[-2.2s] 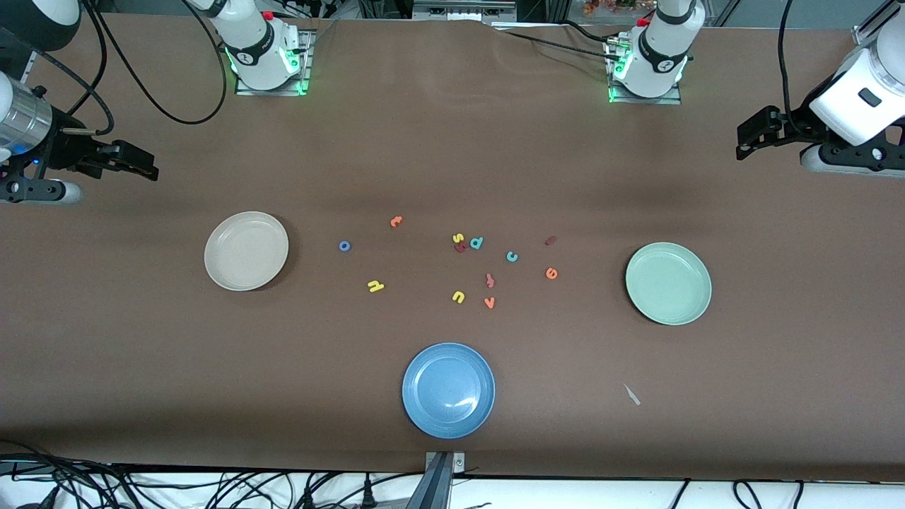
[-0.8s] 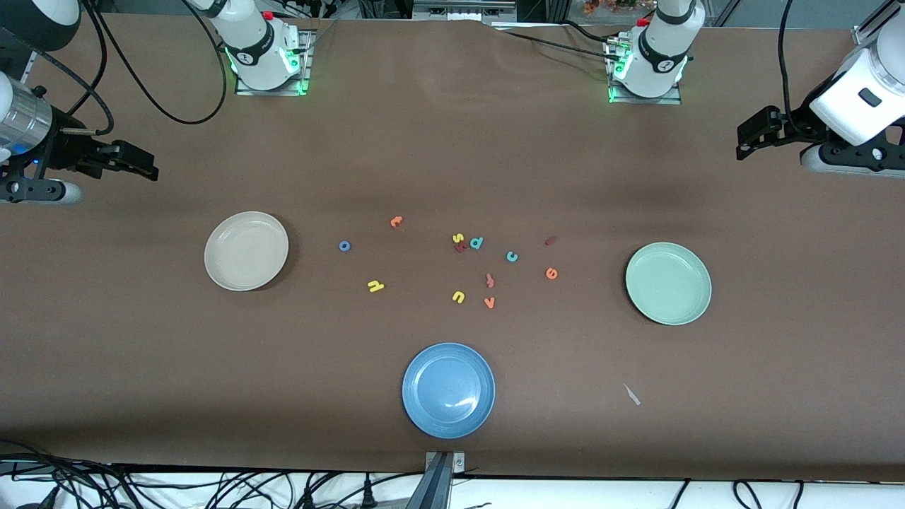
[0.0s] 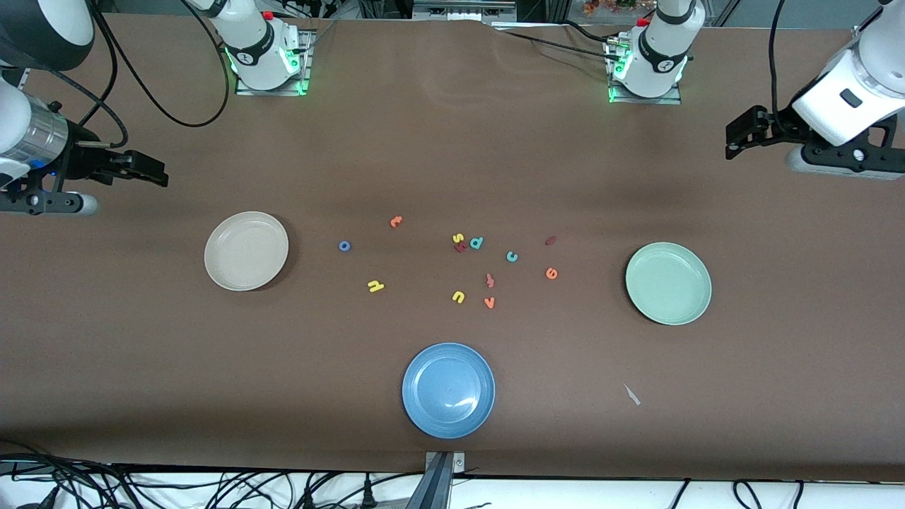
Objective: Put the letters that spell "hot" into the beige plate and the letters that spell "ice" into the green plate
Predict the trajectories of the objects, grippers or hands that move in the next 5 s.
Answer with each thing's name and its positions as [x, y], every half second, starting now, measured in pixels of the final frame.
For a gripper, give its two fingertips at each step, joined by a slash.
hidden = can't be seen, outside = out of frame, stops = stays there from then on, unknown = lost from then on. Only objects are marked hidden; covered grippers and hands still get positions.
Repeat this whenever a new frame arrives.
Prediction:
robot's left gripper: [728, 153]/[787, 159] [658, 150]/[712, 164] [556, 205]/[597, 225] [506, 229]/[542, 249] [499, 244]/[521, 254] [499, 248]/[521, 258] [499, 250]/[520, 260] [507, 252]/[515, 256] [537, 250]/[546, 255] [620, 257]/[630, 261] [652, 270]/[664, 275]
robot's right gripper: [116, 181]/[165, 182] [178, 195]/[226, 199] [258, 225]/[300, 232] [294, 239]/[332, 245] [325, 241]/[358, 248] [326, 240]/[358, 248] [333, 242]/[355, 246] [338, 244]/[351, 247] [340, 246]/[350, 248] [301, 249]/[313, 250] [240, 248]/[253, 247]

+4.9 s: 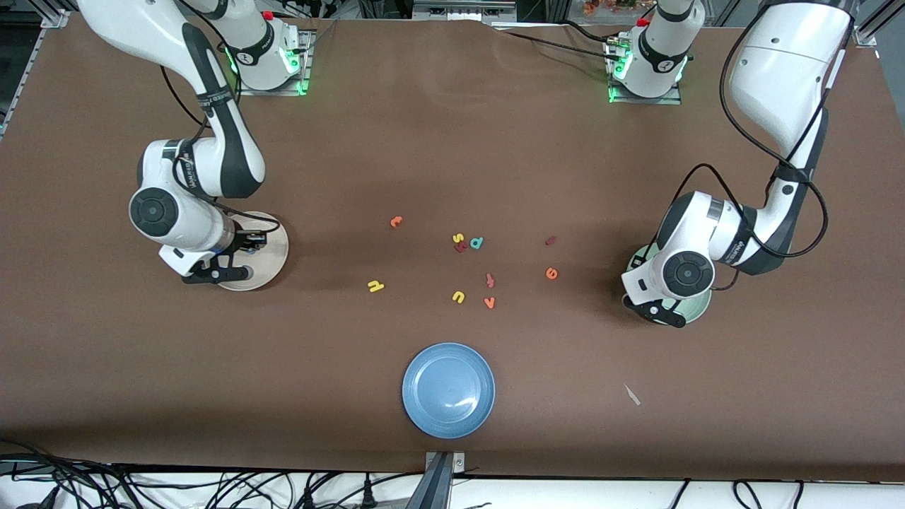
orange letter e: [552, 273] hidden hidden hidden hidden hidden hidden hidden hidden [642, 270] [642, 270]
robot's left gripper: [653, 269]/[664, 274] [606, 257]/[635, 272] [539, 250]/[574, 268] [525, 259]/[553, 274] [539, 265]/[557, 275] [547, 267]/[559, 273] [553, 268]/[561, 272] [617, 262]/[627, 267] [637, 261]/[656, 269] [567, 236]/[605, 247] [544, 221]/[576, 231]
robot's right gripper: [244, 248]/[256, 247] [245, 240]/[272, 244] [302, 228]/[330, 249] [354, 222]/[375, 249] [376, 213]/[397, 239] [379, 211]/[400, 236] [390, 217]/[403, 233] [396, 224]/[400, 229] [373, 233]/[379, 236] [308, 238]/[315, 238] [239, 227]/[246, 227]

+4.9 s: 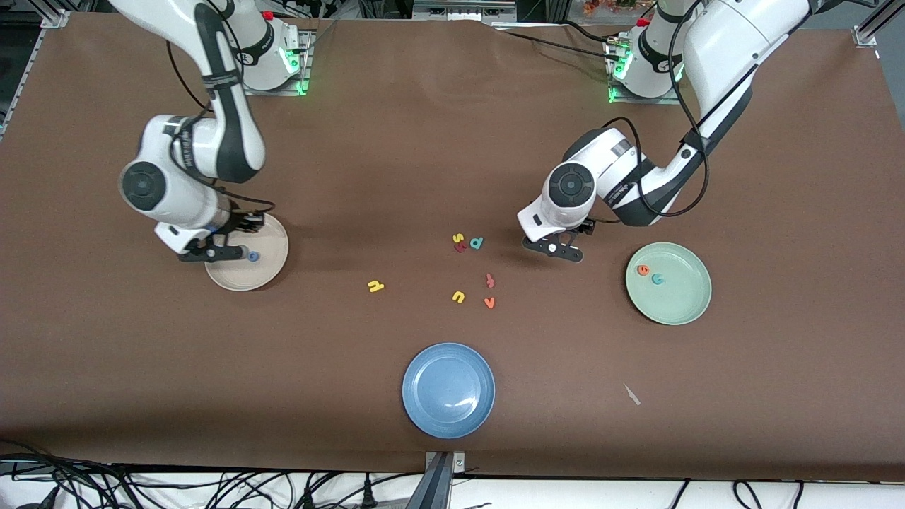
robot's left gripper: [541, 219]/[576, 228] [552, 230]/[569, 238] [549, 234]/[563, 242] [554, 239]/[556, 240] [592, 250]/[594, 251] [675, 264]/[683, 268] [633, 245]/[669, 265] [672, 194]/[723, 215] [712, 166]/[771, 184] [715, 171]/[772, 181] [737, 158]/[795, 162]
robot's right gripper: [248, 229]/[255, 229] [220, 226]/[244, 225] [220, 232]/[259, 231] [289, 238]/[321, 256] [339, 252]/[360, 281] [358, 262]/[379, 291] [360, 270]/[380, 297] [371, 276]/[384, 293] [377, 281]/[383, 289] [366, 281]/[372, 288] [310, 266]/[320, 271]

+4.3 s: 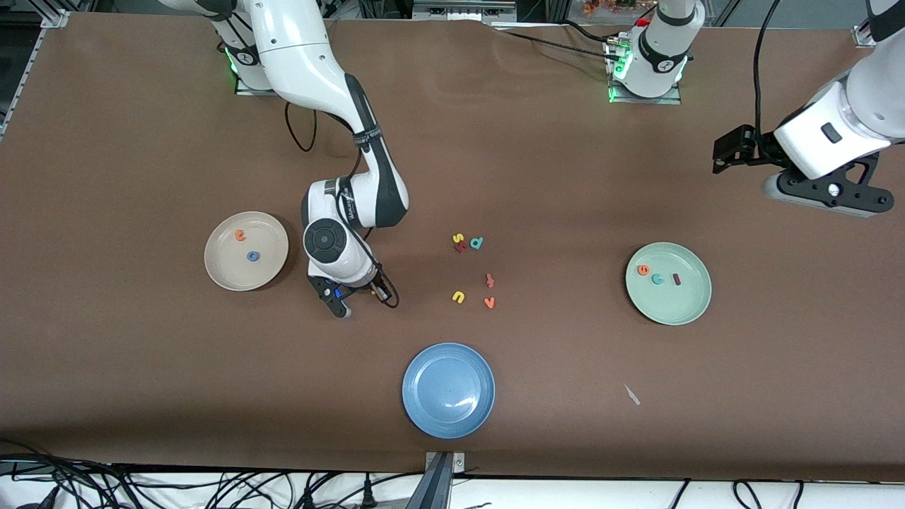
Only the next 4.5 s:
robot's left gripper: [717, 167]/[775, 179] [725, 156]/[783, 161] [743, 170]/[801, 174] stops
robot's right gripper: [375, 281]/[381, 288] [333, 272]/[342, 277] [267, 253]/[277, 256] [244, 252]/[254, 254] [233, 254]/[265, 259] [229, 256]/[268, 261] [223, 251]/[260, 256] [169, 227]/[213, 229] [123, 158]/[173, 160] [105, 143]/[159, 143]

